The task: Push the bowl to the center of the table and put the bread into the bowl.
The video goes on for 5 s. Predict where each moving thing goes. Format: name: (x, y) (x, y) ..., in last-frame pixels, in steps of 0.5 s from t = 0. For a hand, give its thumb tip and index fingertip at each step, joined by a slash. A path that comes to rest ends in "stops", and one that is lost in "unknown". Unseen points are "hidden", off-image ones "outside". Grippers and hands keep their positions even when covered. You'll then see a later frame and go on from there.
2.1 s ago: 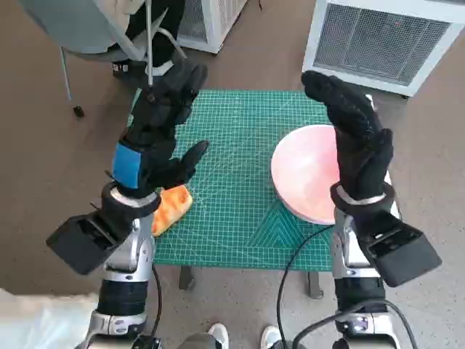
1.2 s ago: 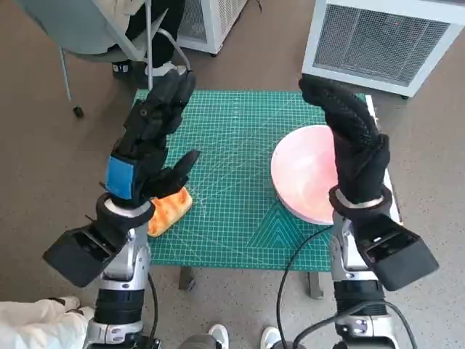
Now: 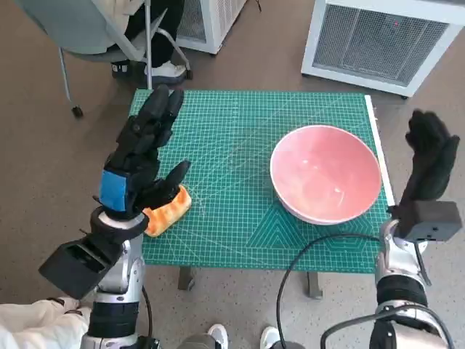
pink bowl: (325, 174) (325, 174) (317, 174) (296, 174) (278, 171) (259, 168) stops
left robot hand: (188, 163)/(179, 92) (187, 166)/(179, 94) (186, 165)/(179, 95) (181, 168)/(173, 99) (175, 170)/(164, 104) (170, 172)/(155, 109) (165, 178)/(151, 119) (179, 197)/(166, 138) (188, 211)/(177, 155) (191, 220)/(179, 170) (187, 217)/(174, 171)
right robot hand: (456, 138)/(417, 112) (421, 153)/(387, 139) (395, 159)/(365, 151) (376, 147)/(349, 140) (361, 131)/(334, 126) (346, 114)/(319, 113) (354, 87)/(322, 77) (353, 85)/(296, 46) (356, 107)/(295, 66) (356, 108)/(294, 66) (352, 116)/(291, 70)

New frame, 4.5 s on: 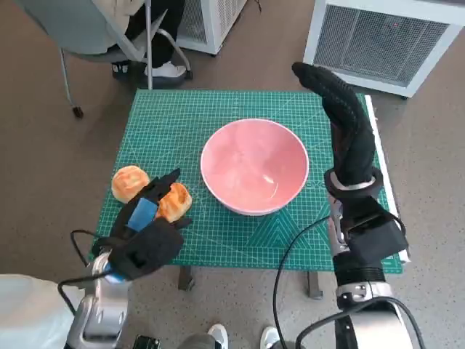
oblong ridged bread: (164, 209) (162, 206) (160, 203) (160, 201) (162, 176) (190, 148) (242, 128) (245, 152) (248, 176) (256, 179) (260, 175)
left robot hand: (191, 220)/(179, 170) (187, 217)/(174, 171) (183, 214)/(171, 174) (177, 210)/(174, 176) (181, 190)/(179, 149) (210, 166)/(214, 122) (254, 145)/(271, 100) (254, 155)/(274, 106) (254, 165)/(276, 112) (221, 167)/(240, 104) (143, 160)/(150, 89)
right robot hand: (356, 108)/(294, 66) (352, 116)/(291, 70) (349, 124)/(287, 73) (347, 129)/(285, 75) (347, 131)/(286, 77) (348, 133)/(289, 79) (352, 134)/(293, 80) (360, 135)/(299, 80) (368, 136)/(306, 81) (371, 140)/(306, 82) (373, 148)/(303, 87)

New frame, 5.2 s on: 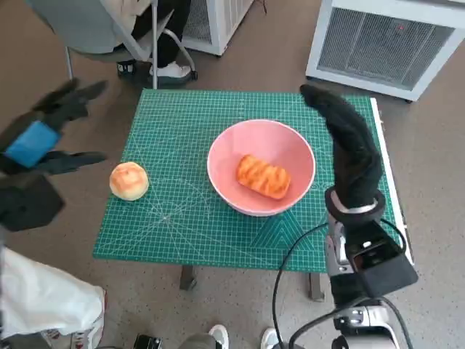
round bread bun: (125, 182) (125, 182) (125, 182) (125, 182) (125, 182) (125, 182) (128, 181) (142, 169) (180, 152) (222, 138) (237, 152)
left robot hand: (105, 156)/(106, 84) (81, 172)/(82, 108) (100, 184)/(102, 129) (114, 192)/(118, 143) (125, 196)/(130, 151) (132, 196)/(138, 155) (138, 195)/(145, 159) (148, 186)/(160, 152) (186, 172)/(200, 135) (228, 160)/(244, 119) (240, 173)/(260, 131)

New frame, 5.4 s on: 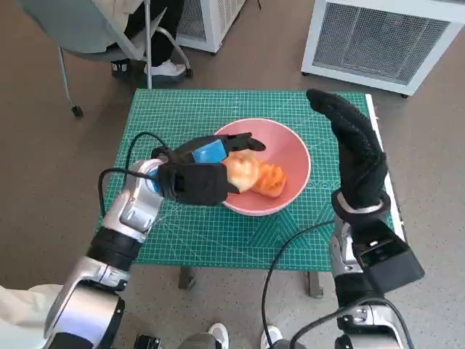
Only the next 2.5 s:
round bread bun: (239, 172) (242, 182) (243, 187) stops
left robot hand: (238, 191)/(264, 148) (241, 177)/(263, 122) (241, 157)/(253, 87) (231, 137)/(223, 53) (214, 134)/(198, 48) (206, 137)/(191, 50)
right robot hand: (383, 153)/(309, 93) (390, 151)/(317, 89) (397, 145)/(323, 83) (393, 136)/(316, 78) (384, 131)/(306, 74) (384, 127)/(304, 70)

